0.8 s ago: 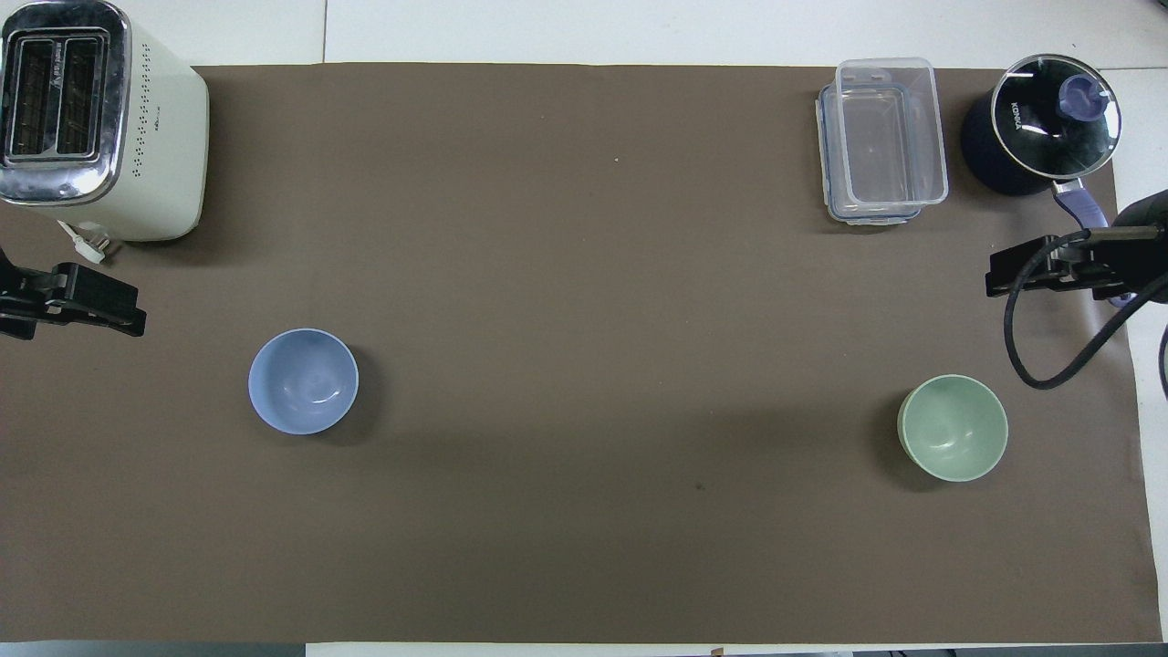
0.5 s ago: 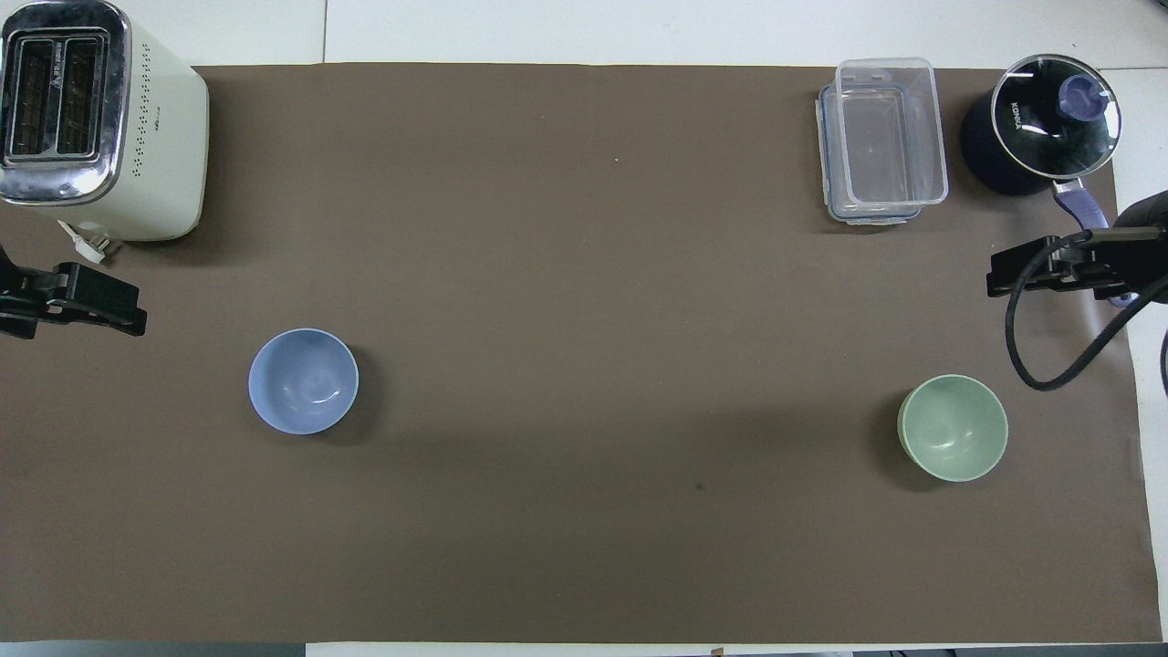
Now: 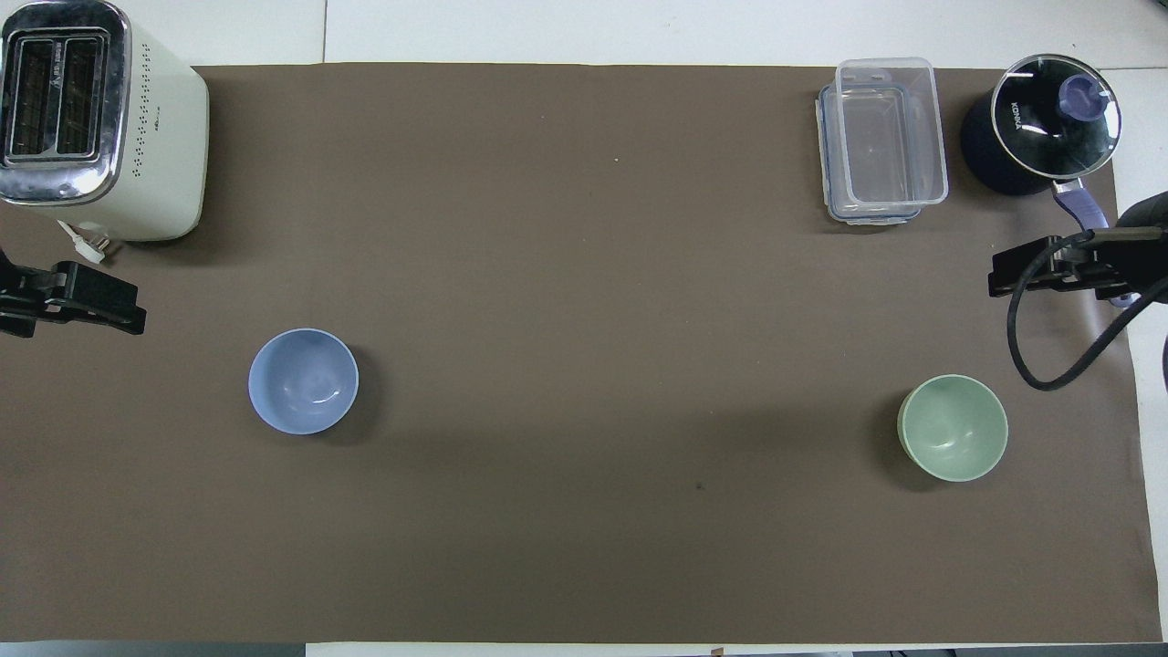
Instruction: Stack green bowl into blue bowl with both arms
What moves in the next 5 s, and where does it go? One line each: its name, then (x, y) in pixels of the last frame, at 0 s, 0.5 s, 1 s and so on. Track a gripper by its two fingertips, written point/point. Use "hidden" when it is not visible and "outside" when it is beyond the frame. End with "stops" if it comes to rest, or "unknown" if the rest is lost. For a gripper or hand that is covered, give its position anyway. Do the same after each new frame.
blue bowl: (303, 381) (303, 381) (303, 381) (303, 381) (308, 383) (319, 364) (457, 363) (571, 386) stops
green bowl: (953, 427) (953, 427) (953, 427) (953, 427) (953, 427) (953, 427) (952, 425) (955, 408) (913, 388) (786, 398) (652, 411)
robot's left gripper: (131, 320)/(27, 324) (167, 316)/(71, 320) (241, 357)/(165, 350) (279, 381)/(213, 371) (288, 387)/(244, 380) (265, 371)/(262, 370) (410, 336)/(407, 336) (532, 398)/(528, 399) (542, 395)/(521, 397) (471, 333)/(400, 348) (216, 299)/(128, 306)
robot's right gripper: (1099, 286)/(997, 284) (1092, 292)/(992, 290) (1082, 329)/(993, 324) (1061, 383)/(982, 379) (1043, 410)/(971, 405) (1038, 423)/(973, 420) (1005, 423)/(991, 422) (1005, 417)/(1002, 417) (968, 385)/(965, 385) (833, 401)/(829, 401) (693, 407)/(690, 407)

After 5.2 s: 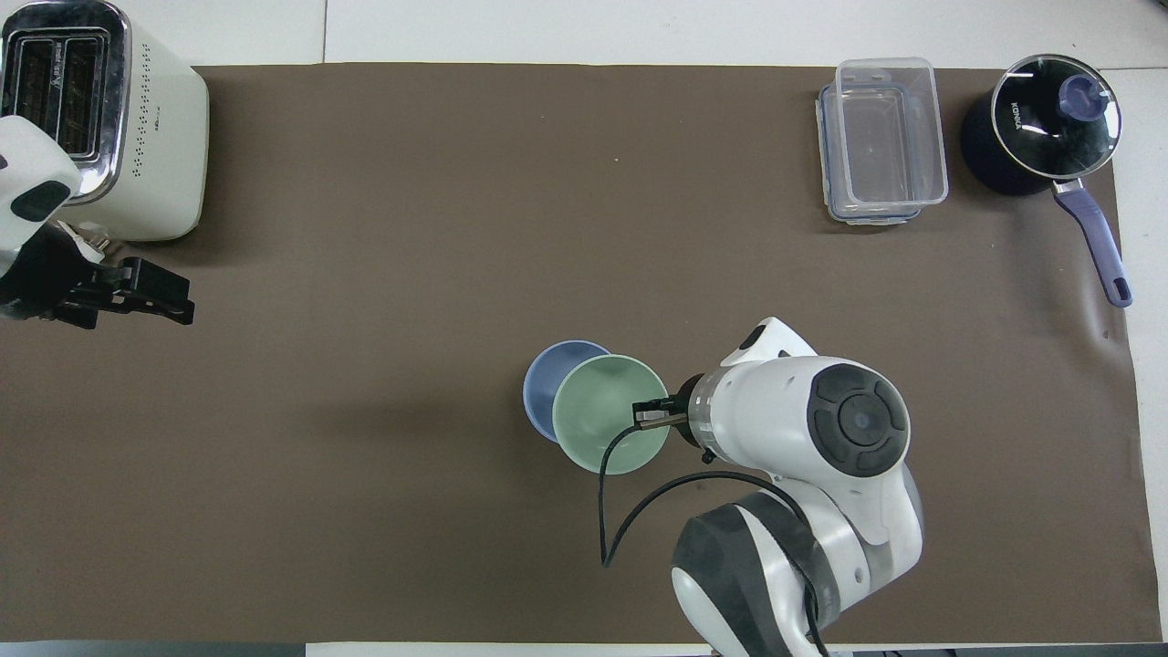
green bowl: (611, 414) (581, 413) (573, 403) (572, 401) (573, 399) stops
robot's left gripper: (182, 311)/(90, 316) (170, 329)/(74, 333) (170, 321)/(73, 323) stops
robot's right gripper: (665, 407)/(662, 407) (633, 403)/(630, 404) (626, 393)/(622, 394) (623, 391)/(620, 392) (624, 385)/(621, 386) (629, 382)/(626, 383) (675, 357)/(629, 367) (852, 332)/(777, 328) (983, 306)/(900, 295) (1045, 280)/(951, 266) (1087, 285)/(985, 274)

